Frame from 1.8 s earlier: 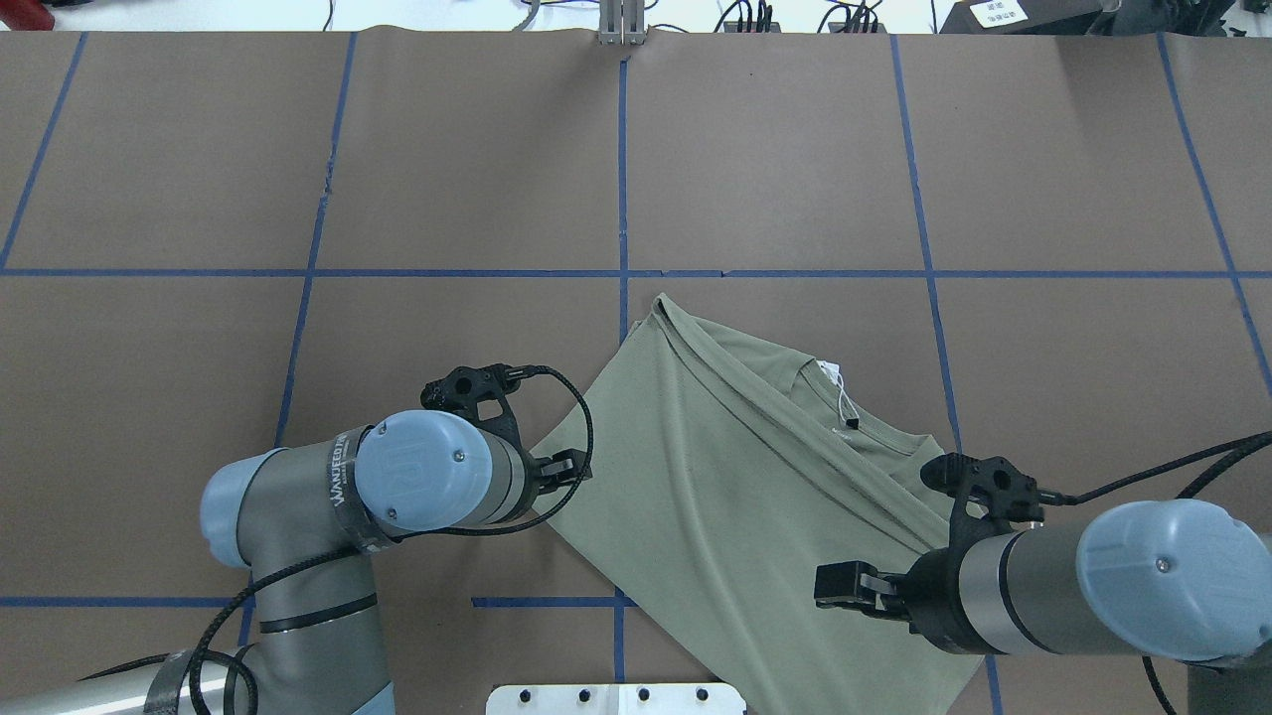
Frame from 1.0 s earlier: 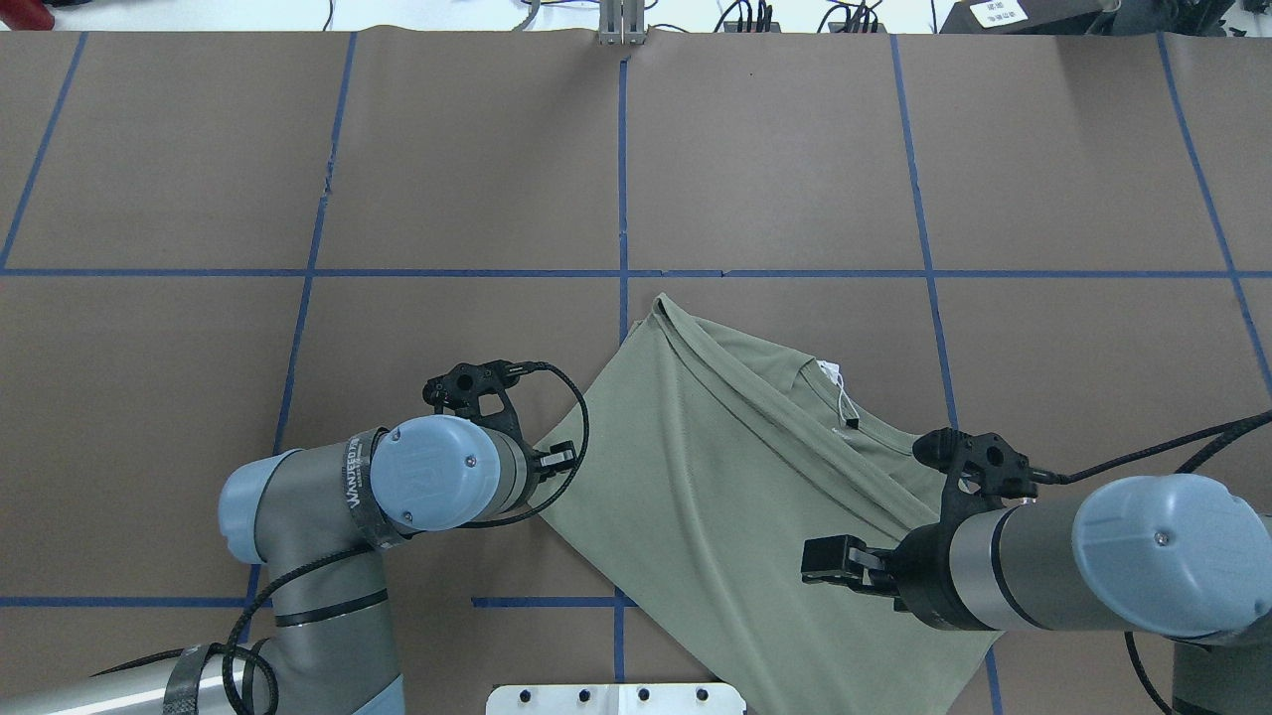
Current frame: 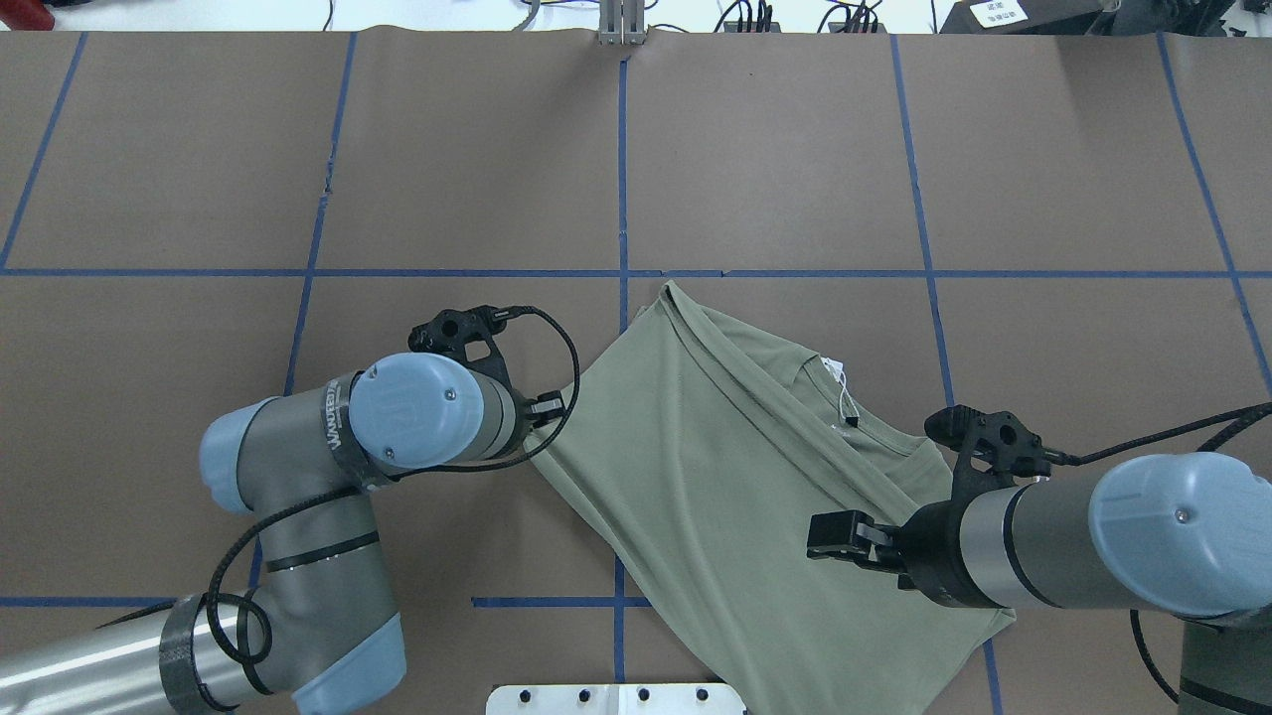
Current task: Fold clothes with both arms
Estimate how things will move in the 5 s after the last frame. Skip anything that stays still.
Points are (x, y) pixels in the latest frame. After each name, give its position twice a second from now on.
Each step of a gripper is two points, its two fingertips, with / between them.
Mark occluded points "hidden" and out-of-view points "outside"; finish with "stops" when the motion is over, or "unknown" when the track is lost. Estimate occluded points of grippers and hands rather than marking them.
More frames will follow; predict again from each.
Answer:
olive green shirt: (761, 500) (699, 437) (660, 387) (650, 359) stops
robot's left gripper: (513, 393)/(515, 393) (497, 270)/(500, 269) (517, 166)/(519, 166) (537, 137)/(543, 136) (481, 114)/(532, 110) (422, 136)/(492, 132) (414, 142)/(487, 139) (413, 148)/(486, 144) (418, 149)/(492, 145) stops
robot's right gripper: (815, 539)/(897, 568) (814, 506)/(896, 538) (801, 491)/(882, 523) (782, 478)/(861, 509) (740, 457)/(820, 479) (703, 463)/(781, 471) (726, 495)/(803, 486) (724, 511)/(799, 498) (736, 510)/(811, 494) (780, 487)/(853, 468) (811, 464)/(886, 445)

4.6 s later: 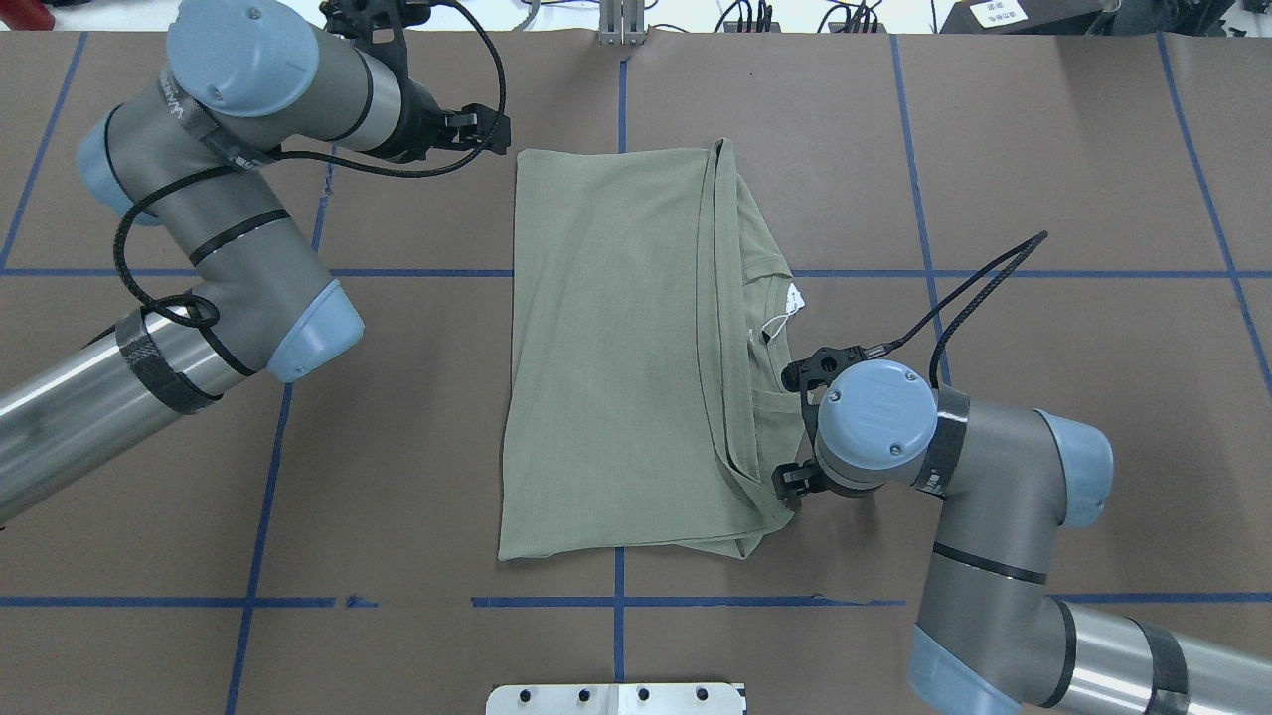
robot's right gripper: (800, 486)/(874, 467) (785, 449)/(861, 429) (720, 457)/(793, 435) (718, 473)/(779, 454) (715, 463)/(747, 452) (717, 456)/(742, 448) (740, 453)/(740, 453) (767, 454)/(767, 454) (791, 462)/(810, 457) (727, 440)/(795, 420) (697, 427)/(759, 409)

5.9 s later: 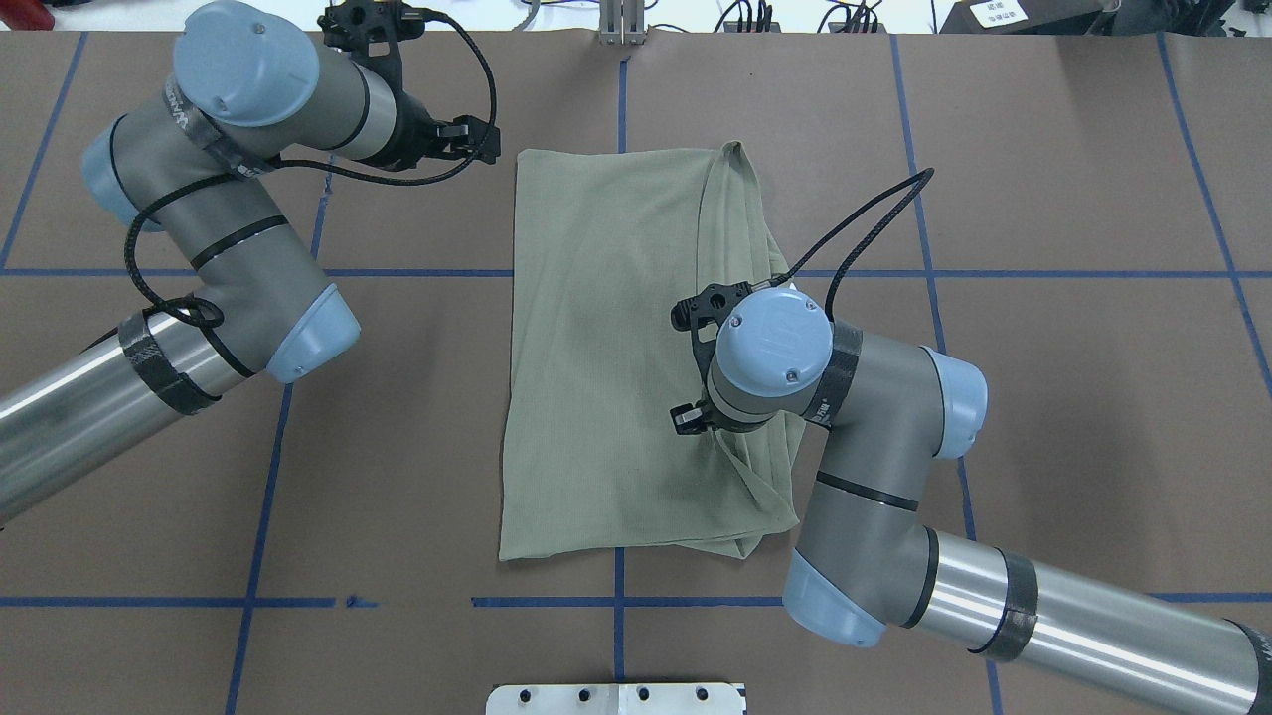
robot's left gripper: (418, 158)/(490, 155) (417, 159)/(489, 156) (417, 159)/(489, 156) (417, 159)/(489, 156) (417, 159)/(489, 156) (419, 158)/(490, 155) (422, 156)/(494, 153) (421, 158)/(493, 155) (430, 267)/(498, 251) (483, 437)/(549, 406) (497, 517)/(559, 482)
robot's right gripper: (713, 424)/(734, 417) (702, 441)/(722, 434) (705, 441)/(724, 434) (717, 439)/(725, 437) (723, 430)/(723, 430) (782, 418)/(782, 418) (801, 420)/(825, 413) (752, 385)/(824, 368) (723, 365)/(799, 353) (713, 367)/(793, 361) (709, 369)/(789, 366)

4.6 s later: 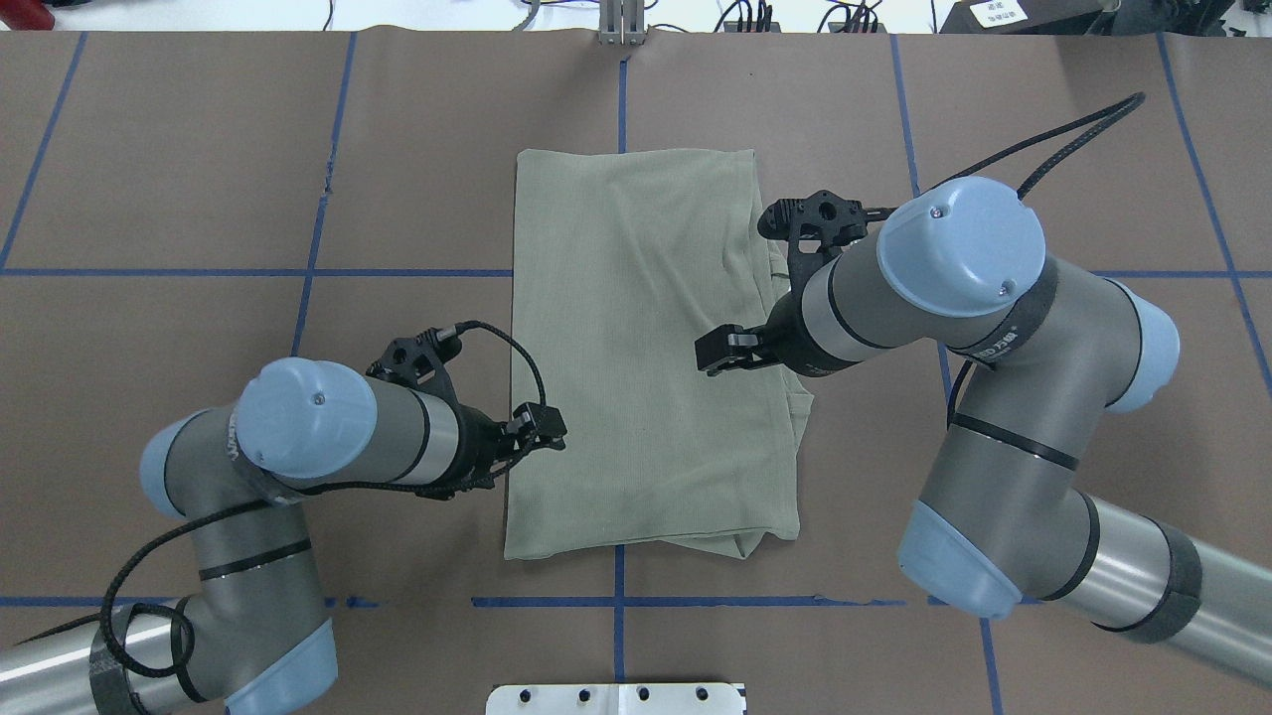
robot's left gripper: (494, 477)/(559, 443) (497, 520)/(556, 487) (500, 520)/(546, 494) (502, 543)/(546, 519) (504, 550)/(548, 527) (504, 550)/(545, 529) (525, 541)/(530, 538) (535, 541)/(537, 540) stops
robot's right gripper: (711, 367)/(791, 363) (708, 370)/(788, 368) (708, 373)/(788, 370) (708, 373)/(788, 370) (709, 373)/(789, 369) (710, 373)/(790, 369) (713, 376)/(793, 373) (702, 443)/(782, 455) (703, 504)/(777, 537) (718, 530)/(787, 569) (723, 520)/(792, 559)

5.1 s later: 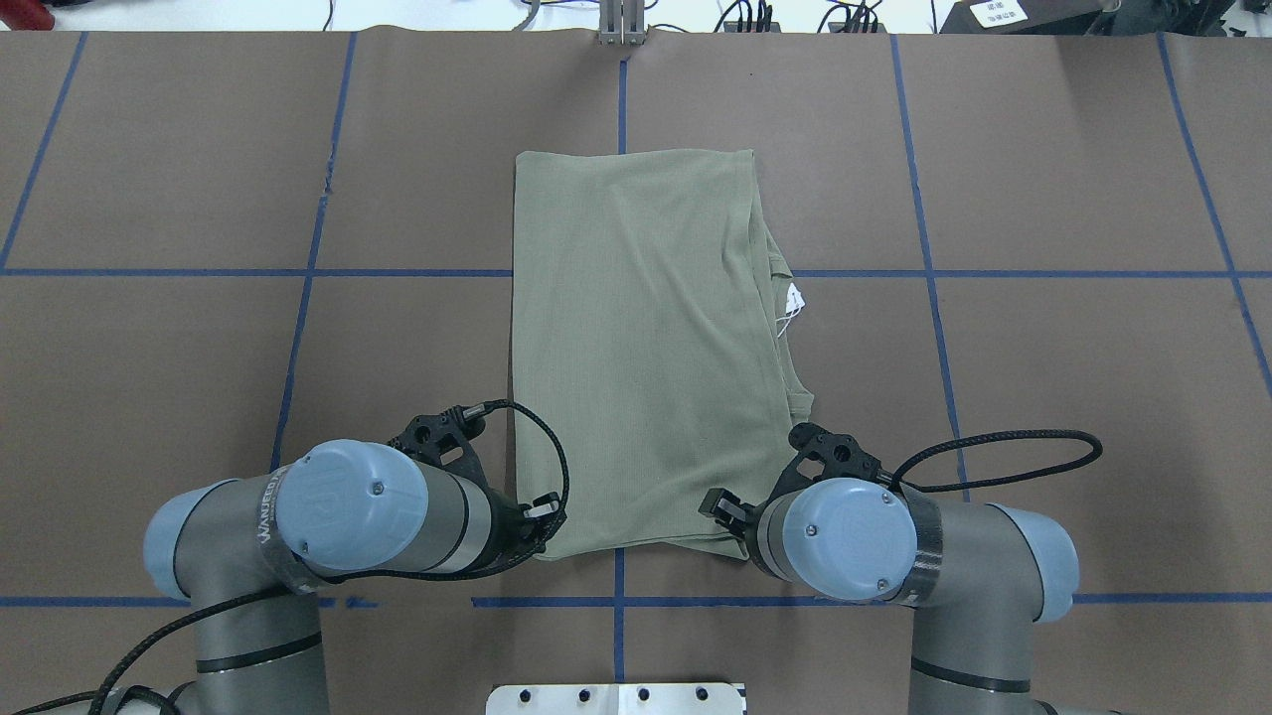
olive green shirt: (652, 352) (652, 352) (652, 352) (654, 354) (654, 367) (650, 392) (646, 417) (642, 424) (639, 401) (640, 366) (639, 356)
robot's left gripper: (536, 542)/(539, 541) (535, 543)/(537, 542) (536, 543)/(538, 542) (535, 543)/(538, 542) (536, 543)/(538, 542) (535, 542)/(537, 541) (514, 566)/(517, 565) (510, 627)/(513, 625) (505, 506)/(508, 504) (511, 363)/(513, 362) (507, 273)/(509, 272)
robot's right gripper: (724, 519)/(793, 559) (728, 522)/(797, 561) (728, 522)/(797, 560) (737, 529)/(782, 554) (746, 539)/(761, 547) (727, 532)/(729, 533) (736, 562)/(739, 564) (733, 604)/(736, 605) (724, 475)/(726, 476) (711, 318)/(713, 320) (701, 254)/(703, 256)

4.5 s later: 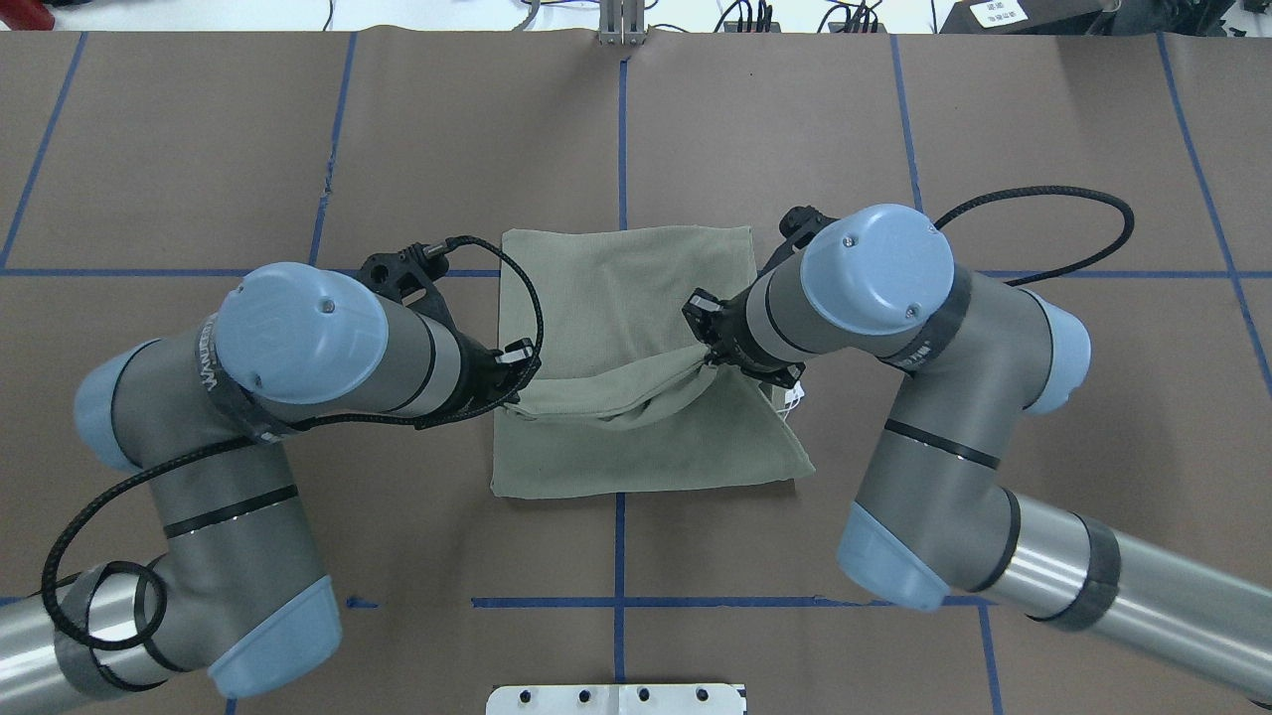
olive green shirt: (640, 365) (639, 356) (639, 346) stops
robot's left gripper: (511, 361)/(513, 360) (507, 272)/(509, 271) (476, 223)/(507, 203) (400, 178)/(465, 147) (167, 80)/(245, 77) outside outside outside outside outside outside
robot's right gripper: (711, 316)/(713, 318) (701, 254)/(703, 255) (697, 233)/(714, 246) (727, 172)/(784, 206) (941, 93)/(1014, 105) (1198, 118)/outside outside outside outside outside outside

